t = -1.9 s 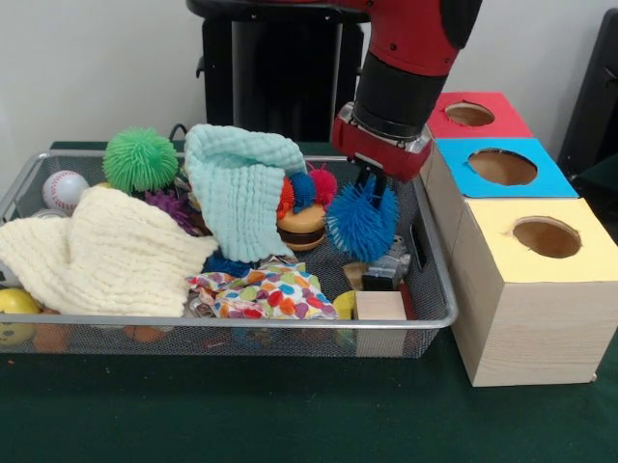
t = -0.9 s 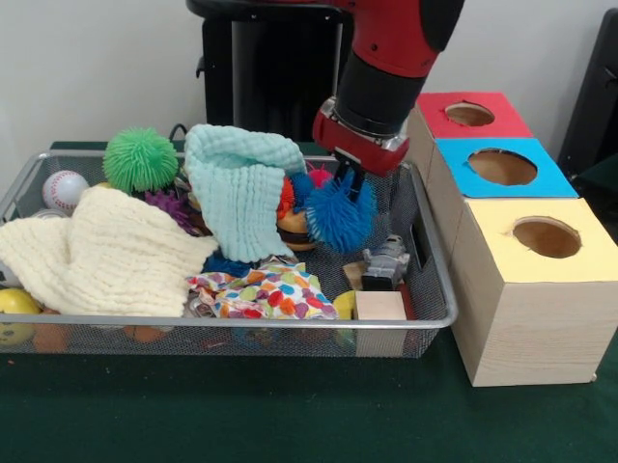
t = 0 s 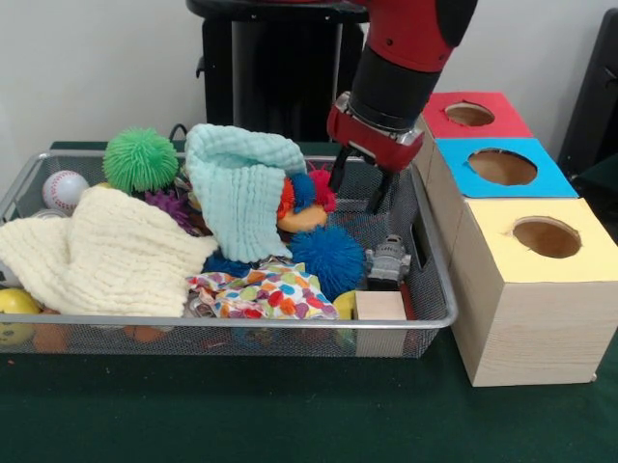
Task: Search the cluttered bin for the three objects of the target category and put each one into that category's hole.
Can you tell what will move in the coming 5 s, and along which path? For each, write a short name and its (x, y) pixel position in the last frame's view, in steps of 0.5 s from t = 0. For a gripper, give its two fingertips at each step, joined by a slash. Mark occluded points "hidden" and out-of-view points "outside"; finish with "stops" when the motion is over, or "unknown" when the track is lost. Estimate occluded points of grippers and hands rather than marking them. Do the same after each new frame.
polka-dot cloth: (266, 294) (266, 294) (266, 294) (266, 294) (274, 290) (279, 290) (288, 288) (309, 288) (332, 287) (342, 287) (343, 287)
gripper: (361, 209)/(332, 193) (355, 204)/(326, 186) (291, 234)/(260, 214) (229, 289)/(197, 269) (235, 315)/(204, 299) (241, 325)/(211, 309) (243, 326)/(216, 311) (270, 323)/(244, 309) (294, 315)/(266, 301) (401, 303)/(369, 291) (457, 281)/(423, 270)

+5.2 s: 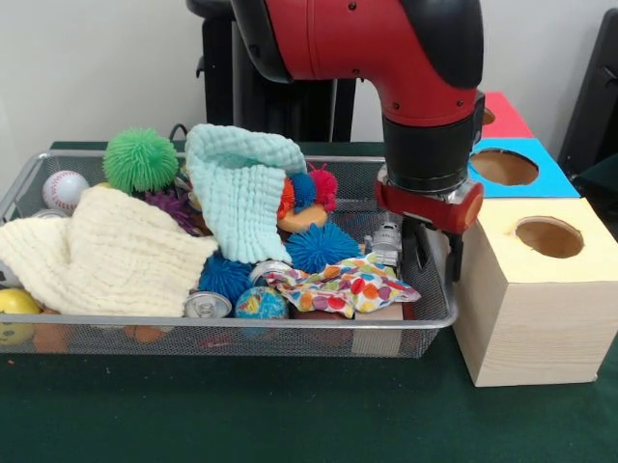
cream cloth: (107, 258) (107, 258) (107, 258) (107, 258) (106, 258) (100, 258) (90, 254) (86, 250) (107, 236) (163, 200) (228, 209)
gripper: (444, 278)/(411, 266) (409, 254)/(377, 240) (342, 228)/(309, 209) (261, 228)/(229, 206) (193, 256)/(163, 233) (163, 271)/(135, 249) (104, 269)/(90, 255) (86, 266)/(86, 266) (104, 210)/(104, 210) (168, 147)/(168, 147) (227, 155)/(227, 155)

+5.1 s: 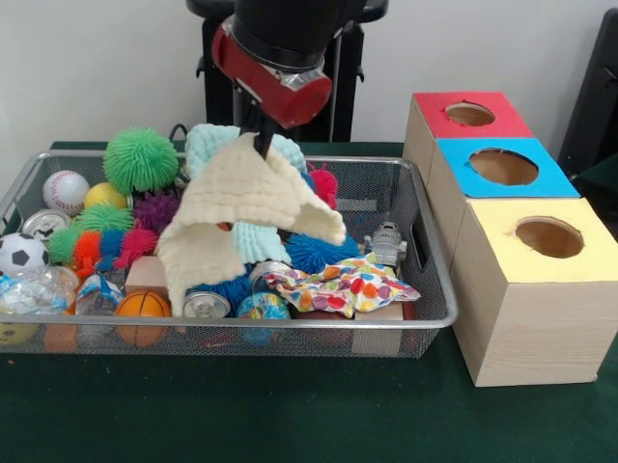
cream cloth: (241, 211) (266, 221) (273, 261) stops
gripper: (241, 158)/(241, 158) (281, 164)/(281, 164) (314, 178)/(288, 155) (296, 187)/(270, 163) (173, 205)/(148, 178) (89, 243)/(62, 216) (102, 283)/(73, 259) (113, 293)/(83, 269) (115, 305)/(85, 282) (108, 315)/(77, 292) (98, 313)/(67, 289)

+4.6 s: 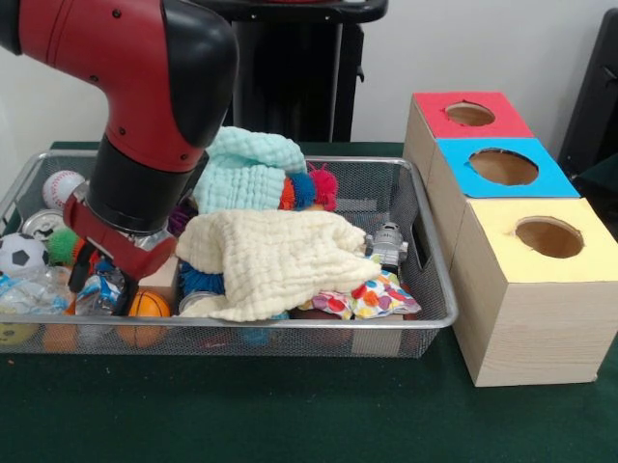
crushed plastic bottle: (33, 292) (33, 292) (33, 292) (33, 292) (33, 292) (29, 294) (25, 295) (25, 293) (44, 290) (64, 296) (70, 296)
gripper: (104, 316)/(74, 293) (97, 310)/(66, 287) (80, 302)/(48, 277) (54, 299)/(24, 273) (65, 307)/(36, 281) (59, 314)/(30, 288) (31, 311)/(22, 303) (26, 309)/(19, 302) (27, 274)/(25, 272) (53, 247)/(53, 247) (98, 254)/(98, 254)

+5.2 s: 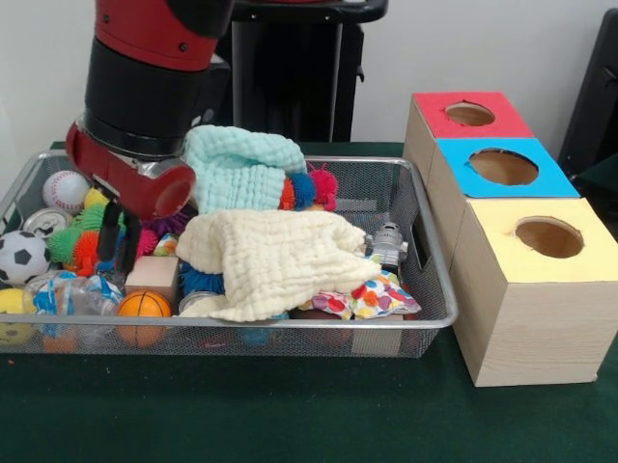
gripper: (104, 260)/(104, 260) (130, 281)/(96, 256) (100, 263)/(68, 236) (75, 278)/(44, 252) (100, 292)/(71, 267) (106, 289)/(79, 264) (102, 283)/(76, 258) (100, 281)/(74, 255) (102, 281)/(75, 256) (115, 283)/(88, 258) (121, 285)/(94, 260)

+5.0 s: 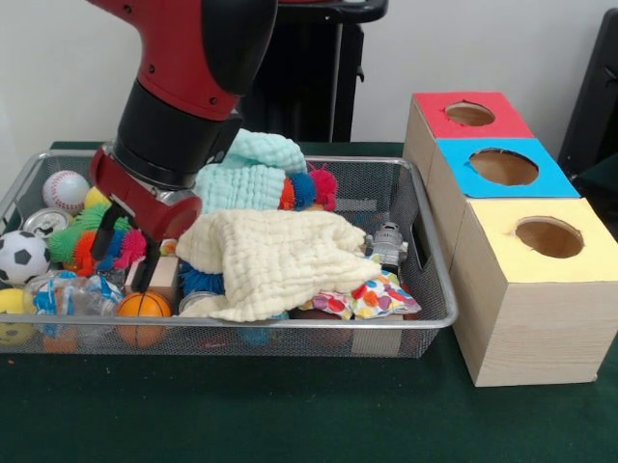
crushed plastic bottle: (70, 296) (69, 296) (66, 302) (64, 305) (58, 305) (55, 305) (60, 303) (89, 288) (137, 310) (228, 416) (233, 459)
gripper: (122, 285)/(94, 260) (101, 287)/(74, 261) (87, 294)/(61, 269) (82, 303)/(55, 278) (67, 306)/(41, 281) (55, 299)/(44, 288) (56, 300)/(44, 288) (86, 282)/(74, 271) (124, 246)/(110, 235) (122, 183)/(122, 183) (178, 119)/(178, 119)

